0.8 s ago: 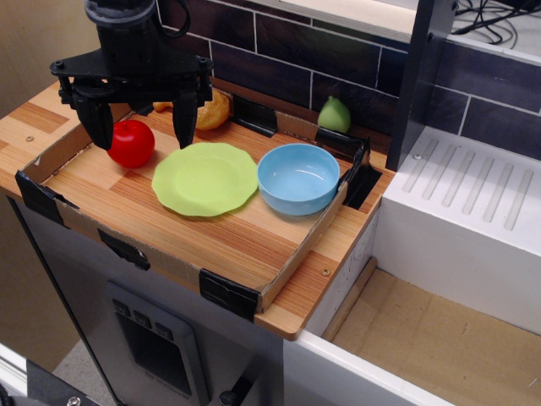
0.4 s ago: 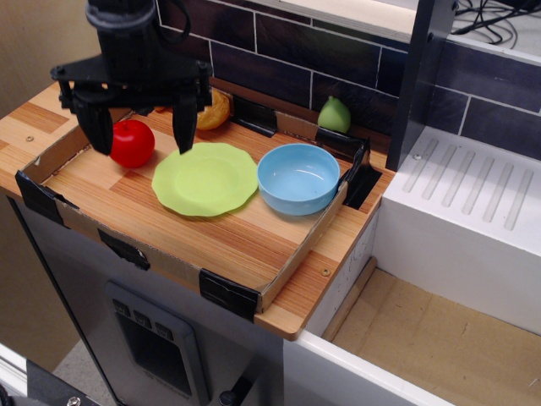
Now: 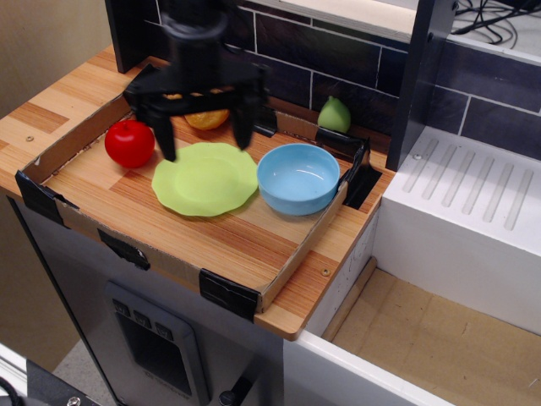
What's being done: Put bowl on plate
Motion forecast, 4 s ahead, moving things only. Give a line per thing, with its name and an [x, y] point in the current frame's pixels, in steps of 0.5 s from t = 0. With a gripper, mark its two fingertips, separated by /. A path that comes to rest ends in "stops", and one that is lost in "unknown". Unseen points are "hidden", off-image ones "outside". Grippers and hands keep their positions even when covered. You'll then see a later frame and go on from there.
light blue bowl: [298, 178] [298, 178] [298, 178] [302, 177] [257, 162] [211, 150] [205, 155] [199, 159] [195, 162]
black robot gripper: [170, 160]/[243, 149] [204, 177]/[268, 161] [238, 197]/[280, 186] [258, 200]/[279, 191] [218, 189]/[234, 179] [175, 182]/[189, 170] [170, 187]/[184, 176] [162, 192]/[183, 179] [150, 184]/[191, 161]

